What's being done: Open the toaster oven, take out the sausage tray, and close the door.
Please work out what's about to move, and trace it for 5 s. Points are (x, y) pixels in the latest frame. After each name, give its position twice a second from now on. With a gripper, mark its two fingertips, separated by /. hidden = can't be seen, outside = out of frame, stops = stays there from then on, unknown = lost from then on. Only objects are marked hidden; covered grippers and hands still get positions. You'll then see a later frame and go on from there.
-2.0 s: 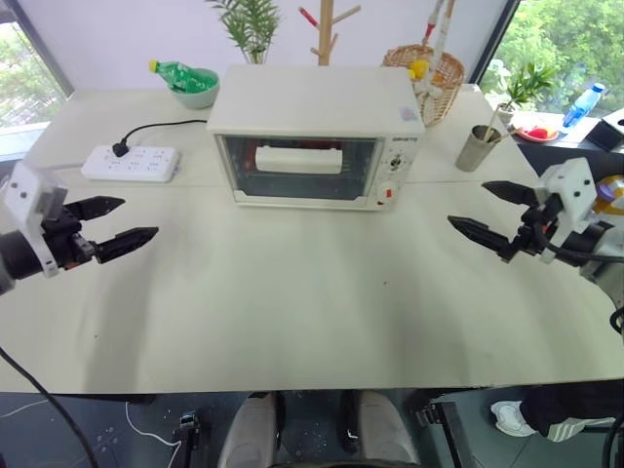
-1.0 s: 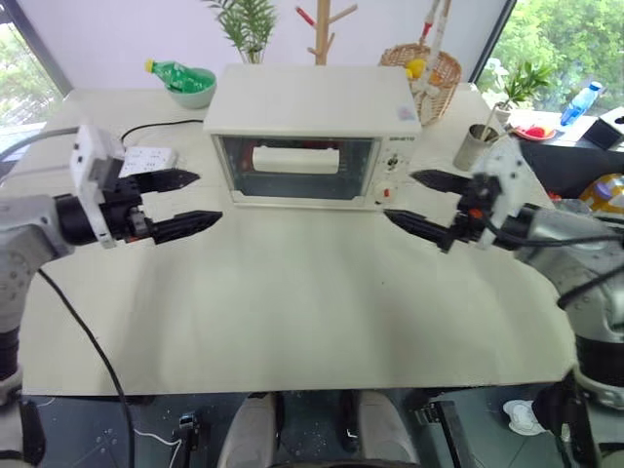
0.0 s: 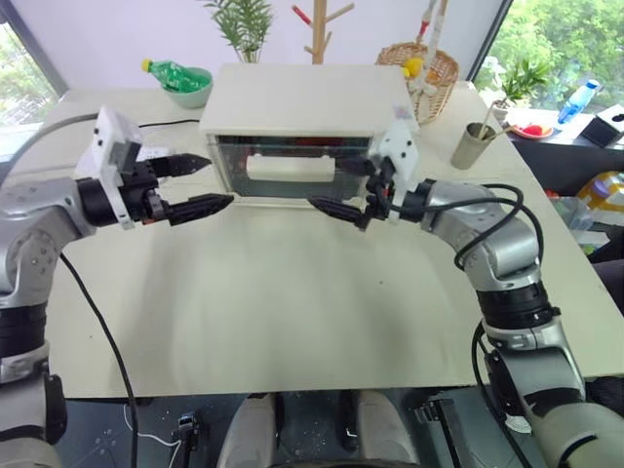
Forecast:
glass oven door with white handle: (292, 172) (290, 185) (290, 193) (292, 196) (299, 200) (320, 209) (329, 213) (321, 208) (314, 203) (314, 221) (315, 234)
ridged metal tray: (294, 158) (294, 159) (294, 159) (296, 159) (301, 161) (315, 165) (320, 166) (314, 165) (308, 164) stops
red sausage: (245, 155) (245, 156) (245, 156) (247, 156) (252, 158) (265, 162) (269, 163) (263, 162) (256, 160) stops
red sausage: (313, 143) (315, 145) (315, 145) (317, 146) (323, 147) (334, 151) (337, 153) (331, 151) (326, 150) stops
left gripper: (212, 161)/(234, 198) (229, 130)/(250, 163) (245, 133)/(261, 161) (256, 153)/(262, 162) (260, 170)/(263, 174) (264, 176)/(266, 180) (266, 181)/(268, 184) (265, 184)/(267, 187) (264, 186)/(266, 189) (258, 204)/(263, 212) (247, 208)/(256, 222)
right gripper: (333, 164)/(307, 199) (332, 184)/(308, 223) (331, 195)/(305, 233) (333, 200)/(305, 237) (340, 206)/(312, 241) (366, 215)/(336, 249) (381, 220)/(349, 253) (390, 227)/(360, 262) (400, 235)/(371, 271) (397, 217)/(369, 256) (384, 201)/(355, 241)

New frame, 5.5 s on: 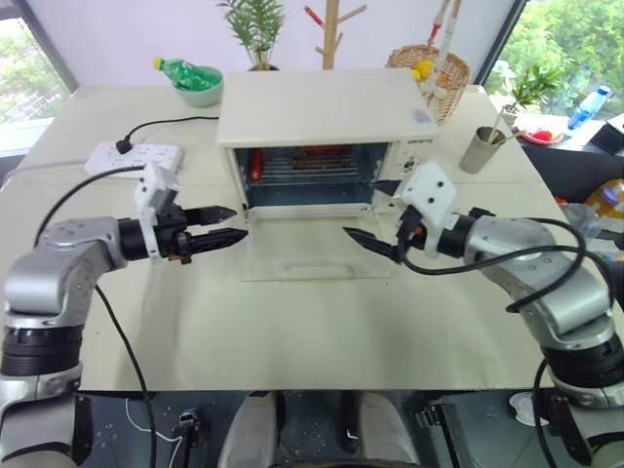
ridged metal tray: (308, 164) (304, 164) (300, 163) (300, 163) (301, 166) (302, 170) (303, 175) (308, 187) (312, 199) (314, 213) (310, 230)
red sausage: (256, 160) (253, 161) (249, 161) (248, 160) (259, 162) (274, 165) (289, 168) (294, 178) (299, 191) (301, 205) (297, 221)
red sausage: (326, 150) (323, 150) (319, 149) (319, 149) (320, 152) (321, 156) (323, 160) (329, 171) (335, 183) (336, 193) (330, 203)
left gripper: (237, 213)/(249, 232) (218, 197)/(242, 229) (216, 194)/(241, 226) (220, 190)/(246, 224) (225, 182)/(249, 214) (229, 175)/(251, 207) (233, 168)/(253, 200) (239, 167)/(257, 199) (242, 167)/(259, 199) (242, 188)/(254, 213) (240, 222)/(245, 237)
right gripper: (371, 184)/(342, 227) (336, 183)/(312, 208) (319, 167)/(308, 193) (314, 167)/(310, 182) (314, 173)/(312, 179) (315, 178)/(314, 183) (316, 182)/(316, 186) (322, 196)/(322, 200) (327, 210)/(327, 214) (331, 223)/(331, 227) (330, 235)/(330, 239)

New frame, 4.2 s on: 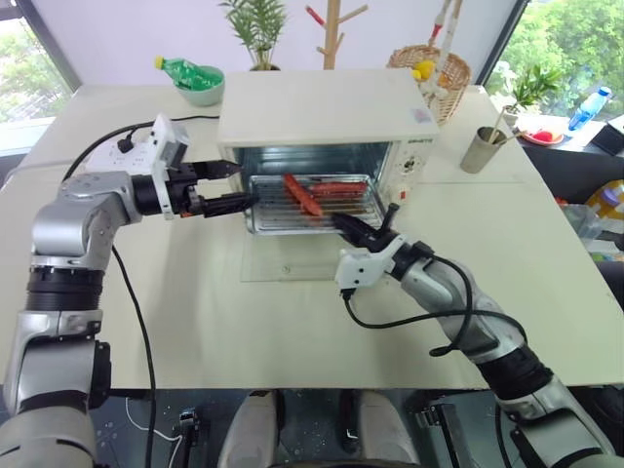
ridged metal tray: (316, 204) (313, 220) (309, 236) (306, 249) (303, 255) (305, 255) (307, 251) (312, 243) (292, 246) (253, 255) (202, 271)
red sausage: (303, 195) (299, 212) (295, 228) (290, 241) (286, 247) (289, 248) (291, 244) (288, 256) (275, 263) (245, 273) (199, 294)
red sausage: (339, 187) (334, 197) (328, 207) (322, 215) (317, 219) (319, 219) (323, 214) (328, 220) (320, 236) (291, 249) (245, 260)
left gripper: (243, 168)/(259, 198) (241, 202)/(250, 222) (240, 236)/(241, 247) (246, 252)/(241, 258) (262, 251)/(254, 259) (275, 272)/(267, 277) (285, 273)/(280, 275) (289, 267)/(285, 269) (277, 270)/(274, 273) (246, 280)/(244, 284) (200, 300)/(199, 304)
right gripper: (331, 215)/(331, 219) (330, 228)/(331, 232) (329, 240)/(330, 244) (327, 250)/(328, 254) (323, 255)/(325, 258) (326, 254)/(328, 258) (329, 251)/(331, 254) (331, 239)/(340, 272) (335, 238)/(341, 275) (351, 232)/(349, 266) (375, 218)/(368, 253)

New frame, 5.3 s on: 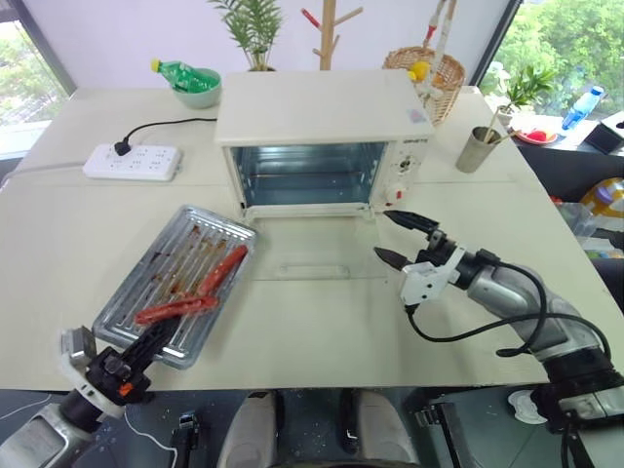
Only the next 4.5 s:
glass oven door with white handle: (310, 248) (310, 248) (310, 248) (308, 208) (312, 180) (315, 176) (324, 176) (331, 176) (324, 176) (295, 176)
ridged metal tray: (178, 285) (128, 270) (111, 253) (116, 248) (151, 267) (222, 277) (274, 273) (311, 273) (310, 277) (290, 275)
red sausage: (176, 309) (131, 297) (117, 281) (123, 275) (156, 289) (216, 293) (262, 287) (294, 288) (294, 287) (272, 286)
red sausage: (222, 270) (176, 255) (158, 237) (164, 234) (202, 254) (266, 275) (312, 281) (343, 292) (342, 275) (321, 277)
left gripper: (179, 315)/(178, 319) (135, 302)/(134, 306) (122, 285)/(121, 289) (128, 279)/(127, 283) (155, 295)/(154, 299) (208, 300)/(205, 303) (251, 289)/(248, 292) (281, 285)/(278, 288) (288, 279)/(276, 285) (230, 288)/(223, 292)
right gripper: (382, 213)/(373, 248) (402, 217)/(392, 246) (396, 247)/(395, 252) (377, 213)/(377, 216) (371, 219)/(371, 222) (399, 243)/(387, 277) (422, 262)/(401, 309) (435, 278)/(409, 325) (431, 277)/(404, 324) (424, 263)/(400, 310)

